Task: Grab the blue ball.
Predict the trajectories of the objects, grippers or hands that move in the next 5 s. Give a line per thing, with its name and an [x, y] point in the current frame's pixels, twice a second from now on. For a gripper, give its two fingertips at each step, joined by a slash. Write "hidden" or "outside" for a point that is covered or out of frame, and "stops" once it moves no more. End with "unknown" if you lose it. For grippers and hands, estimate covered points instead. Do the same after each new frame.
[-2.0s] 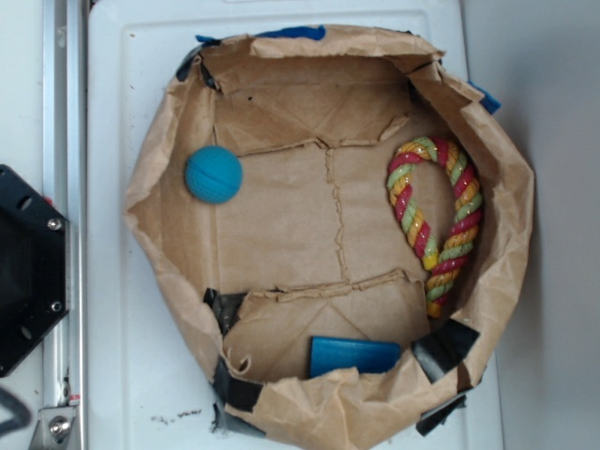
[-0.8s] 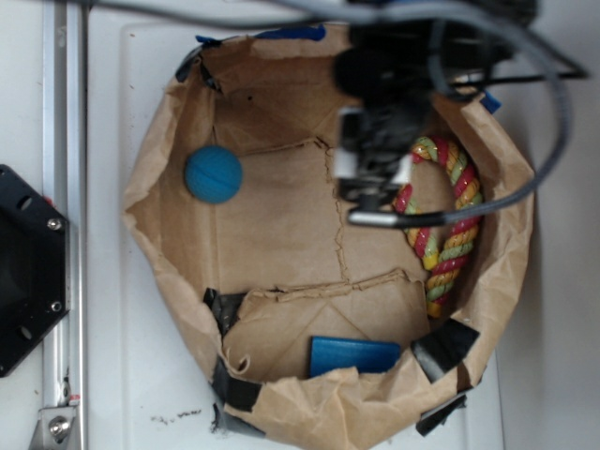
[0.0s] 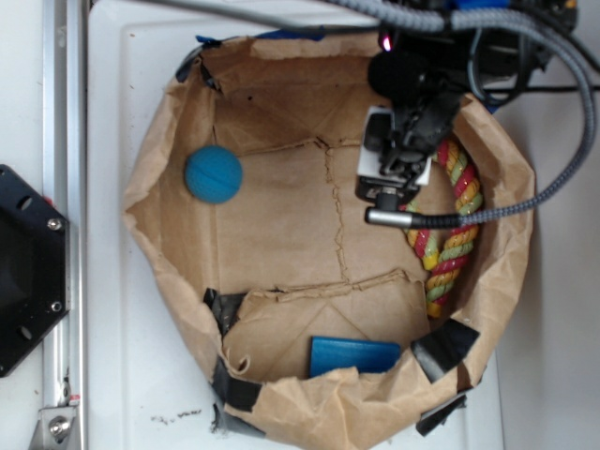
robot's right gripper: [414, 75]/[395, 189] [385, 116]/[354, 221] [322, 144]/[283, 241] [314, 148]/[276, 239] [279, 139]/[253, 228] [262, 167]/[238, 254] [227, 156]/[203, 241] [195, 163]/[172, 247] [203, 165]/[187, 247] [222, 167]/[213, 248] [239, 164]/[234, 246]

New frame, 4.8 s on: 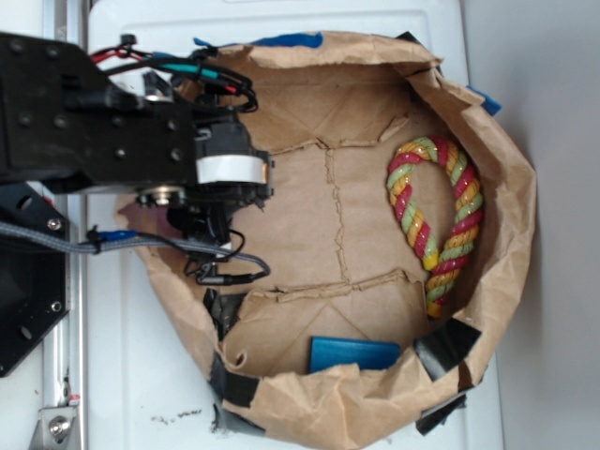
robot's right gripper: [233, 166]/[228, 247] [228, 173]/[218, 257] [233, 146]/[223, 235] [319, 118]/[317, 200] [332, 145]/[325, 223] [320, 146]/[309, 228] [272, 155]/[249, 238] [251, 163]/[223, 246] [256, 154]/[231, 237] [253, 149]/[232, 232] [252, 147]/[232, 230]

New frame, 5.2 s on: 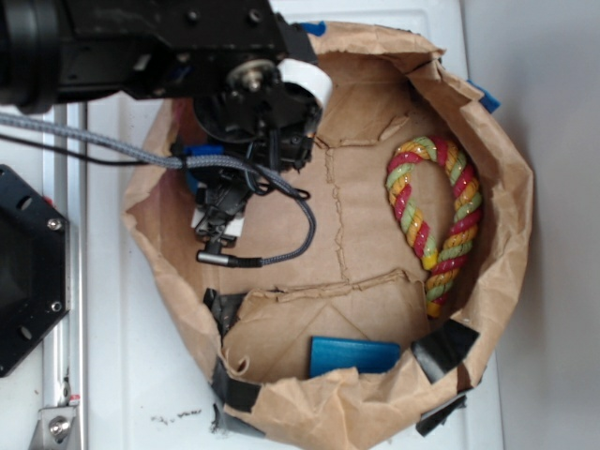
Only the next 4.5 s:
blue ball: [214, 174] [214, 174] [214, 174] [214, 174] [214, 174] [219, 178] [214, 179] [262, 188] [337, 200] [327, 186]
robot's right gripper: [253, 145]/[234, 228] [260, 141]/[241, 223] [233, 161]/[208, 239] [230, 167]/[202, 245] [245, 163]/[223, 240] [248, 173]/[231, 234] [240, 183]/[229, 228] [292, 198]/[287, 239] [365, 204]/[364, 251] [362, 188]/[359, 244]

